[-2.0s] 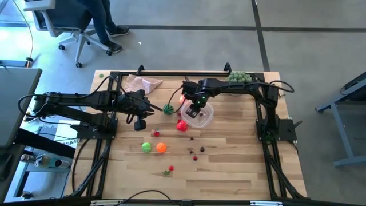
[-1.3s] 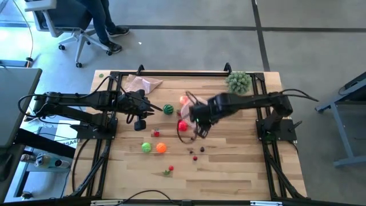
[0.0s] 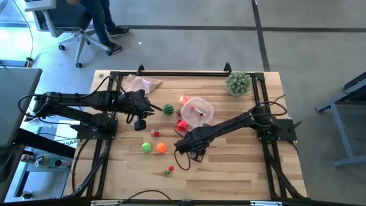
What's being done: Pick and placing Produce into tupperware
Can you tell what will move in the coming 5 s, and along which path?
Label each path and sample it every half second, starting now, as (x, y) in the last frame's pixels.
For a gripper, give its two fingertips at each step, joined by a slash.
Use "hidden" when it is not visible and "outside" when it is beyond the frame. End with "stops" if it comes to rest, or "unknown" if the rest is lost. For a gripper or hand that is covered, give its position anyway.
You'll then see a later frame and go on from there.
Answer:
robot's right gripper: (202, 148)/(205, 141) (201, 154)/(204, 148) (201, 154)/(205, 148) (199, 153)/(202, 146) (201, 154)/(204, 148) (200, 154)/(204, 148) (201, 154)/(204, 149) (201, 153)/(203, 150) (201, 153)/(203, 150) (199, 138)/(201, 135) (201, 110)/(203, 106)

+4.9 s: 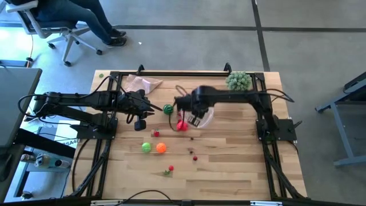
robot's right gripper: (200, 113)/(202, 110) (198, 110)/(200, 107) (198, 112)/(199, 109) (197, 112)/(199, 109) (197, 112)/(199, 110) (197, 112)/(200, 109) (201, 112)/(204, 108) (195, 146)/(200, 143) (194, 159)/(199, 155) (193, 160)/(197, 157) (193, 162)/(198, 159)

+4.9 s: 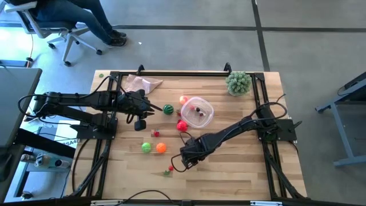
robot's right gripper: (193, 162)/(198, 159) (193, 161)/(197, 158) (193, 161)/(198, 157) (194, 161)/(198, 157) (195, 160)/(198, 157) (196, 160)/(198, 157) (201, 154)/(203, 152) (202, 119)/(205, 117) (197, 112)/(199, 109) (195, 117)/(196, 115) (194, 117)/(196, 114)

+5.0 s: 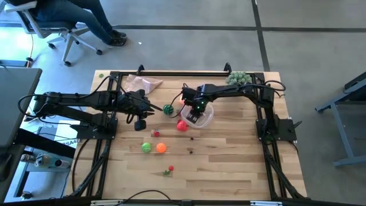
robot's right gripper: (194, 117)/(196, 114) (194, 115)/(196, 111) (194, 121)/(196, 116) (193, 149)/(195, 144) (197, 151)/(198, 146) (193, 156)/(193, 151) (192, 155)/(192, 150) (192, 155)/(192, 150) (192, 154)/(192, 150) (191, 153)/(191, 150) (187, 149)/(188, 147)

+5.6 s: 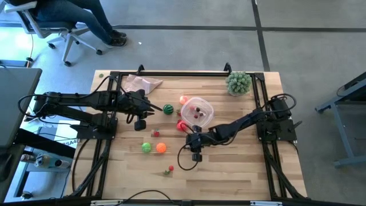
robot's right gripper: (186, 149)/(186, 145) (185, 151)/(185, 146) (185, 149)/(184, 144) (184, 149)/(184, 144) (184, 148)/(184, 145) (184, 147)/(184, 144) (184, 147)/(184, 144) (184, 147)/(184, 144) (184, 146)/(184, 145) (180, 145)/(180, 144) (189, 124)/(189, 123)

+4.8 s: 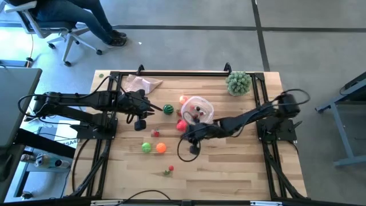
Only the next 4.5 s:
robot's right gripper: (181, 138)/(181, 137) (201, 113)/(201, 112) (203, 112)/(203, 111) (203, 113)/(203, 112) (201, 113)/(203, 111) (197, 115)/(198, 112) (201, 138)/(202, 135) (195, 143)/(196, 140) (193, 142)/(194, 139) (193, 141)/(194, 137)

